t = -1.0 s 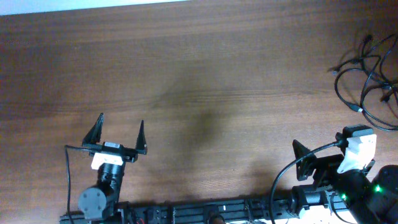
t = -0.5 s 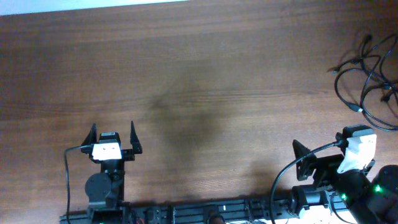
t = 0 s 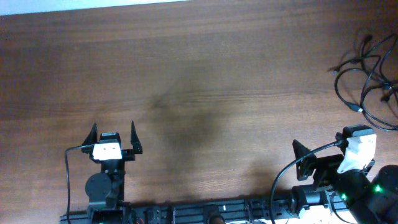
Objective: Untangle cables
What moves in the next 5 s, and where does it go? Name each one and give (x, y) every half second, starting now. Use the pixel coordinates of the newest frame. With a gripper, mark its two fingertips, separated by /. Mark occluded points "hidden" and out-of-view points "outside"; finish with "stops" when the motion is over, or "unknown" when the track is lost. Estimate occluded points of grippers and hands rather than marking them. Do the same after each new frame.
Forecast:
right gripper: (294, 140)/(343, 129) (294, 140)/(343, 129) (299, 139)/(348, 128) (314, 137)/(365, 132) (308, 124)/(354, 122) (284, 103)/(322, 100) (272, 109)/(308, 103) stops

